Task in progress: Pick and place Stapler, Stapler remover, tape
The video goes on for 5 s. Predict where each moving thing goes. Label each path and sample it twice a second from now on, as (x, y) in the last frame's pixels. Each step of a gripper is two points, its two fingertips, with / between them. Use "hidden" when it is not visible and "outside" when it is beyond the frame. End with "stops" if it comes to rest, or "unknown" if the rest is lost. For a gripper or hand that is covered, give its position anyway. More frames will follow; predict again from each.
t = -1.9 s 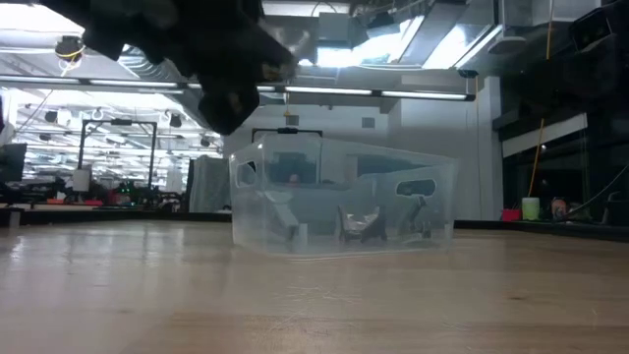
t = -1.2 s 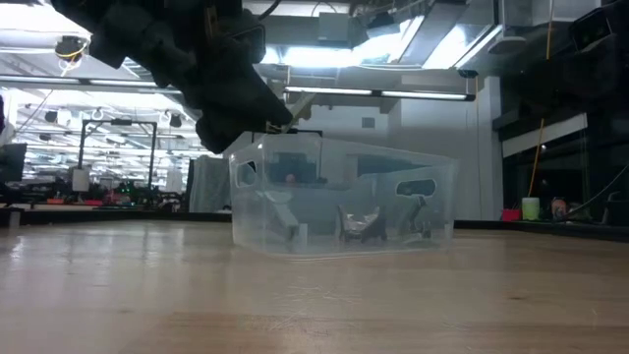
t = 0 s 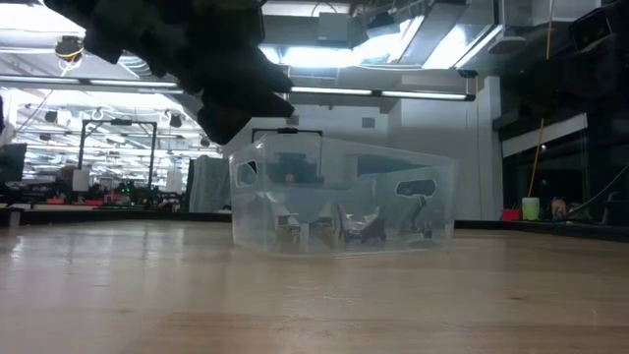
purple mini stapler: hidden hidden hidden hidden hidden hidden hidden (64, 246) (130, 244) stops
robot's left gripper: (290, 106)/(289, 86) (207, 53)/(193, 5) outside outside outside outside outside (9, 252)/(10, 251) (95, 242)/(96, 240) (46, 248)/(51, 227) (79, 242)/(83, 221)

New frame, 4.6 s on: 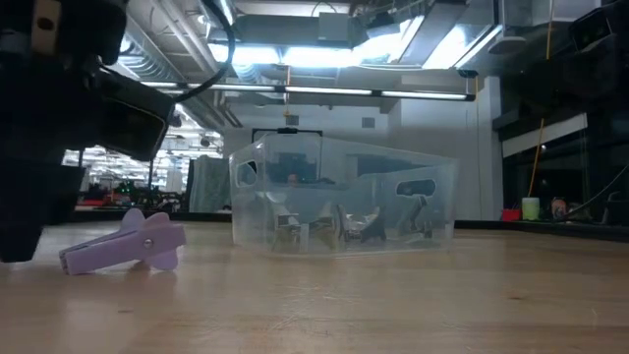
beige mini stapler: (305, 227) (305, 227) (305, 227) (305, 227) (305, 227) (305, 227) (305, 227) (305, 227) (305, 227) (299, 223) (292, 224)
purple mini stapler: (129, 245) (129, 245) (136, 244) (144, 244) (148, 240) (163, 222) (267, 99) (337, 50) (349, 94) (339, 189) (339, 225)
robot's left gripper: (21, 248)/(25, 224) (99, 241)/(104, 222) (139, 237)/(144, 222) (158, 235)/(163, 223) (160, 227)/(160, 227) (175, 213)/(175, 213) (278, 70)/(278, 70) (332, 63)/(332, 63) (335, 94)/(335, 94) (335, 102)/(336, 96) (339, 83)/(340, 73)

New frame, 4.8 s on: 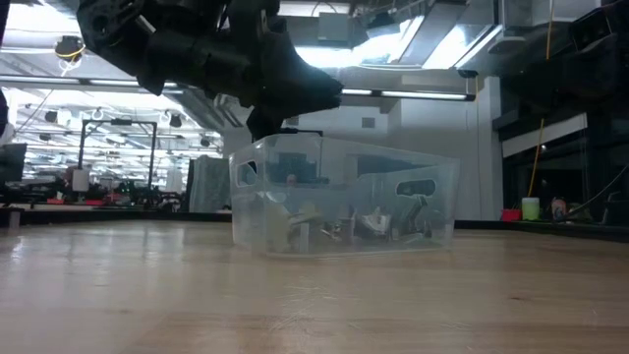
robot's left gripper: (336, 100)/(337, 89) (330, 30)/(329, 19) outside (266, 31)/(261, 23) (218, 60)/(215, 53) (198, 57)/(195, 51) (186, 58)/(184, 52) (172, 67)/(170, 61) (172, 77)/(170, 73) (174, 99)/(173, 95) (175, 102)/(173, 99)

